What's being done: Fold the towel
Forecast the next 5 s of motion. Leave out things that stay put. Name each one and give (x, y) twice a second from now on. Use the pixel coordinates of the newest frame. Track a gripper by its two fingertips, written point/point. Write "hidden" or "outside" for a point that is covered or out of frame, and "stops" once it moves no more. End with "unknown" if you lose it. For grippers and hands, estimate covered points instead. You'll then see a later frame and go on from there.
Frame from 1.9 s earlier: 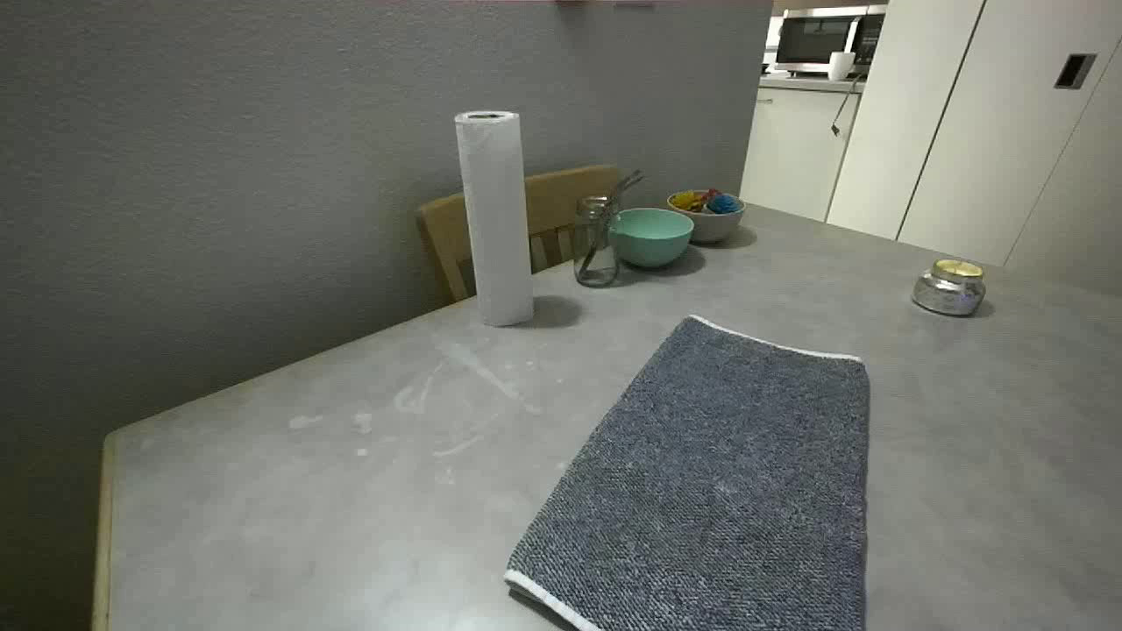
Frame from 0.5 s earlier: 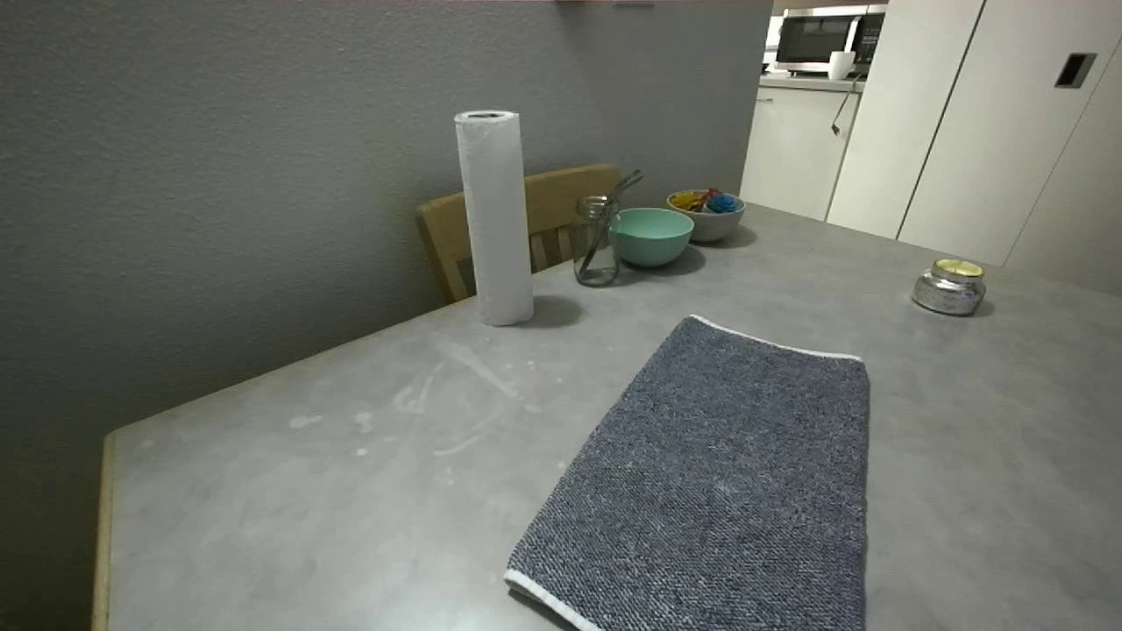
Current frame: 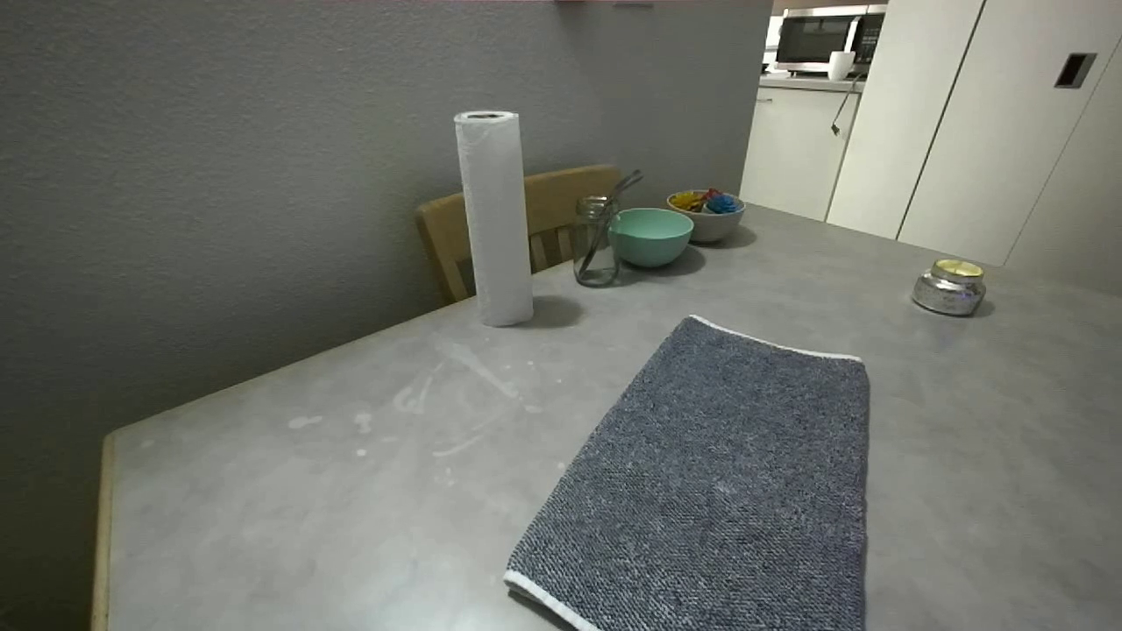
gripper: outside outside outside outside (1063, 256)/outside (976, 295)/(1015, 327) (964, 304)/(1003, 338) (896, 321)/(915, 351) (890, 323)/(907, 353) (865, 348)/(881, 379) (798, 377)/(803, 409)

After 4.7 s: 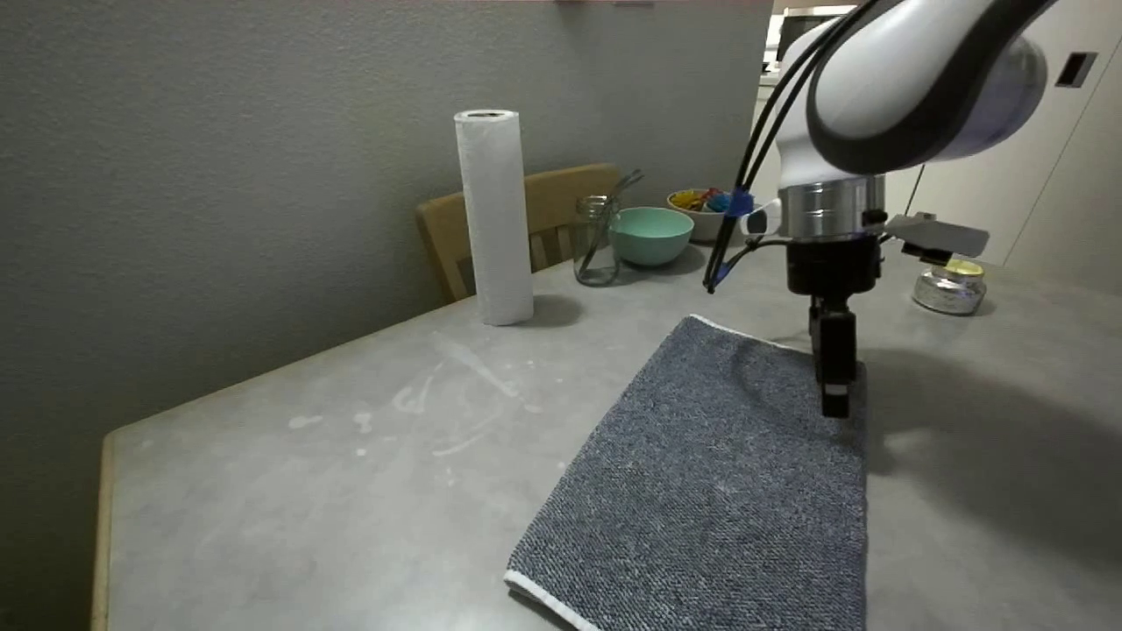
gripper: (827, 381)/(838, 413) (786, 354)/(789, 385) (775, 308)/(782, 340) (767, 307)/(776, 339) (774, 321)/(778, 353) (777, 338)/(779, 370) (779, 345)/(779, 375) (780, 344)/(779, 372) (782, 343)/(782, 357) stops

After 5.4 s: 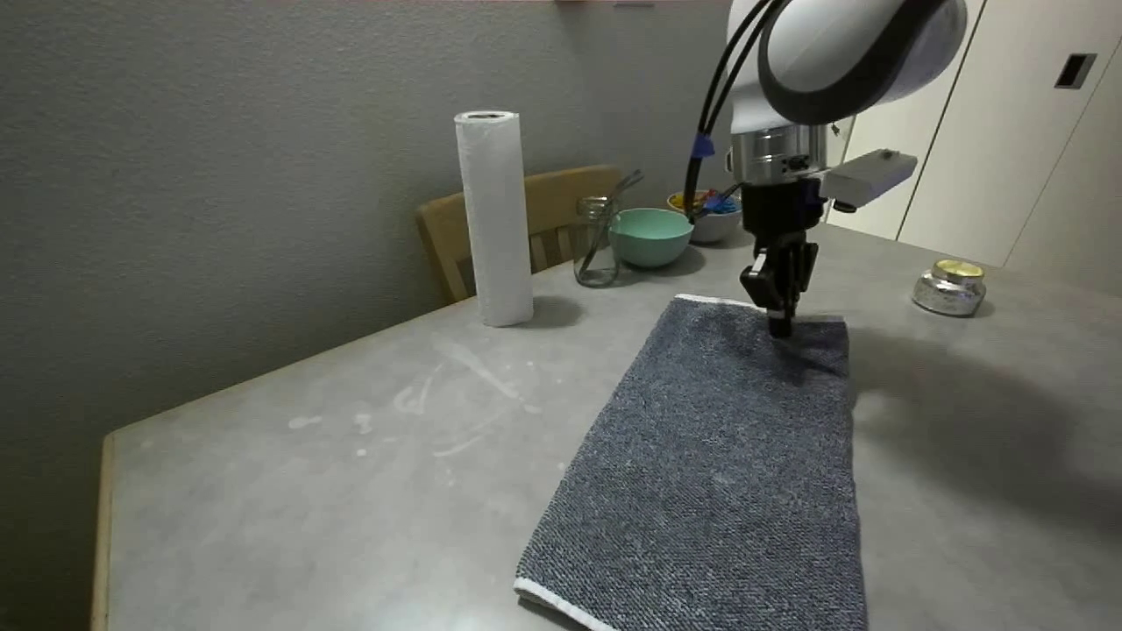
blue-gray towel: (717, 478) (719, 475) (720, 486) (719, 491) (717, 492) (730, 508) (739, 521) (727, 517) (712, 526) (707, 540) (703, 553)
gripper: (783, 332)/(781, 334) (783, 331)/(781, 334) (780, 371)/(779, 375) (769, 371)/(770, 374) (746, 371)/(748, 373) (795, 418)/(800, 420) (812, 432)/(819, 433) (755, 420)/(760, 422) (706, 443)/(709, 445) (698, 475)/(702, 478) (729, 508)/(735, 511)

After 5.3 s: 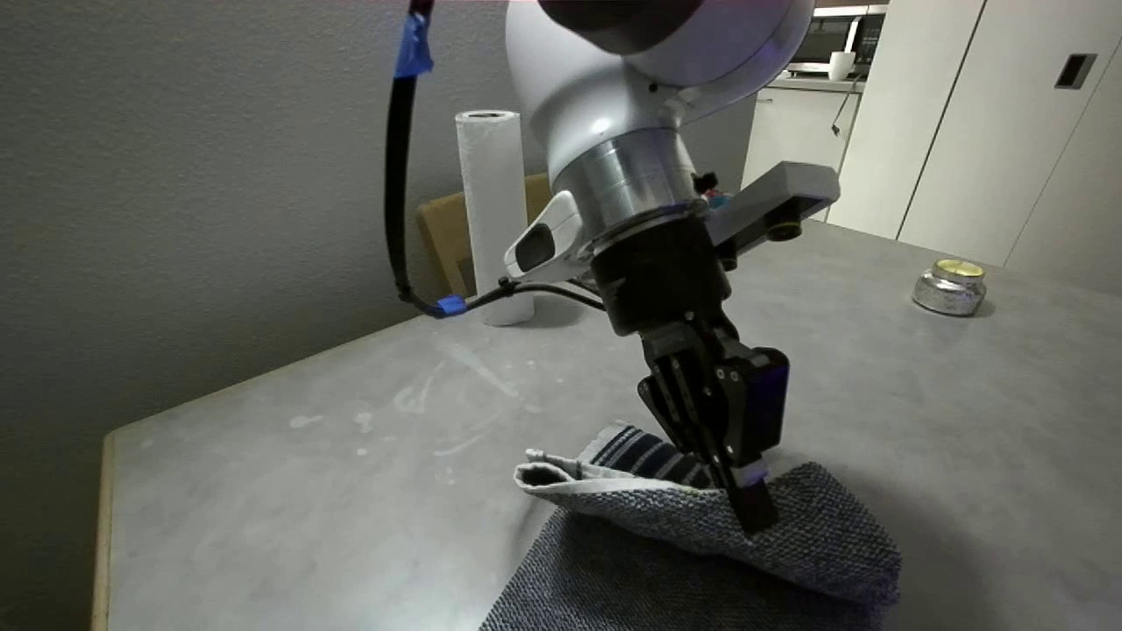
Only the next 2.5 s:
gripper: (747, 520)/(754, 521) (759, 540)/(765, 541) (749, 535)/(775, 539) (722, 505)/(794, 508) (689, 413)/(754, 434) (690, 319)/(732, 357)

